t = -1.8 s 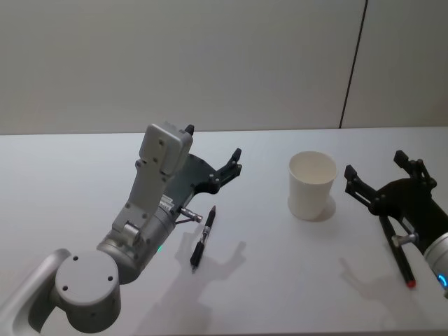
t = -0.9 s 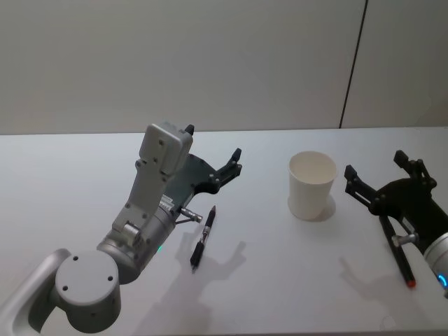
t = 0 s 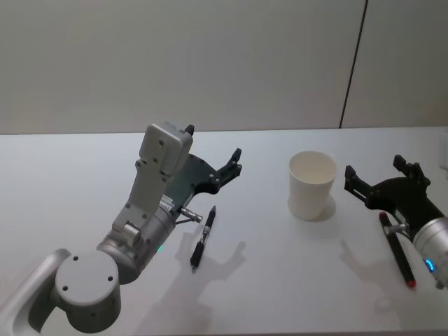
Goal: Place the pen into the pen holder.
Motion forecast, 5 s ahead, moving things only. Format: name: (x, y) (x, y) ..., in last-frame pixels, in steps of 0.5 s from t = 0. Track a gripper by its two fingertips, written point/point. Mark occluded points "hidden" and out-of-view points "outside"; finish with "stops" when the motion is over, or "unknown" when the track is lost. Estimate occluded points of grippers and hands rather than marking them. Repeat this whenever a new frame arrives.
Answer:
black marker with red ends: (397, 249) (397, 249) (397, 249) (397, 249) (397, 249) (397, 250) (395, 250) (387, 250) (384, 252) (383, 225) (382, 197)
robot's right gripper: (348, 171)/(395, 160) (355, 184)/(401, 174) (370, 200)/(416, 192) (379, 219)/(425, 214) (373, 233)/(416, 227) (366, 244)/(407, 237) (369, 244)/(395, 239) (373, 244)/(387, 241) (375, 243)/(384, 241) (371, 226)/(379, 225) (372, 195)/(380, 194)

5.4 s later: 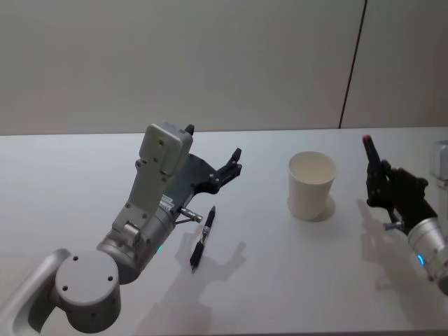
black marker with red ends: (382, 176) (363, 146) (345, 117) (320, 117) (305, 136) (304, 175) stops
robot's right gripper: (372, 165)/(380, 163) (364, 123)/(373, 120) (335, 101)/(343, 98) (306, 107)/(314, 103) (291, 114)/(303, 108) (278, 119)/(307, 105) (276, 113)/(313, 96) (282, 95)/(322, 80) (302, 86)/(344, 75) (339, 103)/(383, 96) (376, 123)/(422, 120)

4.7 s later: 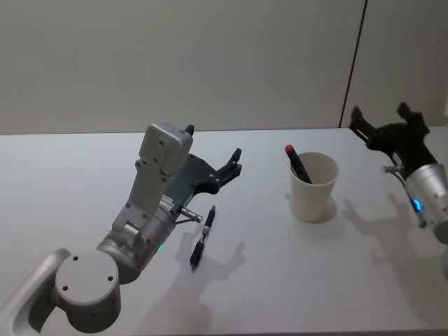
robot's left gripper: (190, 130)/(235, 153) (190, 130)/(235, 153) (190, 130)/(235, 153) (188, 135)/(233, 156) (190, 153)/(232, 170) (193, 178)/(233, 192) (192, 202)/(230, 216) (188, 221)/(226, 235) (188, 232)/(224, 248) (186, 239)/(219, 253) (189, 246)/(206, 253)
robot's right gripper: (356, 113)/(400, 108) (386, 129)/(432, 127) (397, 139)/(443, 137) (400, 142)/(447, 140) stops

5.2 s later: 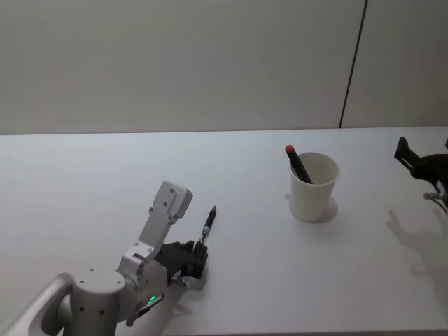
black and silver ballpoint pen: (203, 238) (206, 237) (201, 210) (198, 173) (208, 136) (230, 107) (244, 95) (248, 93) stops
robot's left gripper: (191, 248)/(202, 252) (193, 246)/(200, 249) (190, 218)/(197, 221) (183, 181)/(191, 185) (192, 149)/(200, 154) (213, 120)/(221, 126) (224, 112)/(231, 119) (226, 110)/(234, 117) stops
robot's right gripper: (401, 143)/(447, 141) (401, 143)/(447, 141) (401, 143)/(447, 141) (401, 143)/(447, 141) (401, 143)/(447, 141) (401, 143)/(447, 141) (400, 142)/(446, 140) (387, 136)/(432, 130) (368, 126)/(410, 116) (342, 115)/(380, 101) (311, 105)/(348, 92)

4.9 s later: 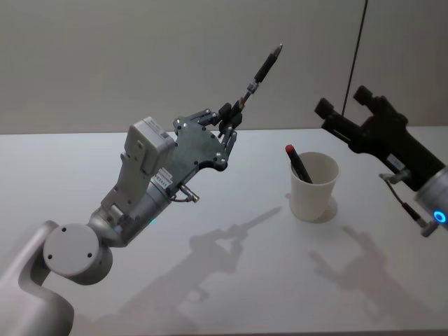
black and silver ballpoint pen: (249, 92) (249, 92) (249, 92) (249, 92) (249, 92) (249, 92) (249, 91) (251, 88) (253, 85) (255, 83) (269, 77)
robot's left gripper: (228, 109)/(235, 116) (228, 109)/(235, 116) (228, 109)/(235, 116) (227, 109)/(235, 116) (227, 109)/(235, 116) (227, 109)/(235, 116) (227, 109)/(235, 116) (228, 109)/(235, 116) (221, 101)/(245, 121) (213, 95)/(253, 129) (213, 95)/(253, 129)
robot's right gripper: (316, 106)/(354, 93) (290, 102)/(326, 93) (272, 93)/(306, 88) (260, 79)/(293, 77) (249, 71)/(284, 72) (249, 65)/(271, 67) (258, 62)/(264, 62) (259, 59)/(264, 60) (260, 57)/(266, 58) (262, 55)/(268, 56) (278, 50)/(284, 51)

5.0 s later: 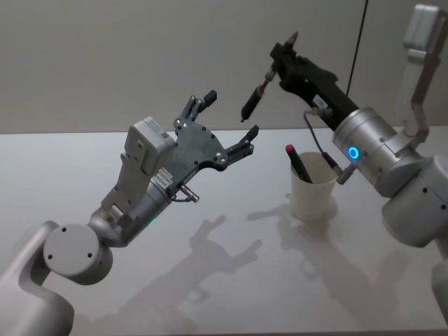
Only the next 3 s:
black and silver ballpoint pen: (269, 77) (302, 69) (321, 78) (339, 88) (337, 111) (325, 147) (318, 191)
robot's right gripper: (278, 50)/(284, 51) (312, 42)/(318, 43) (341, 45)/(349, 44) (346, 63)/(354, 63) (338, 86)/(345, 86) (324, 101)/(337, 99) (309, 106)/(343, 101)

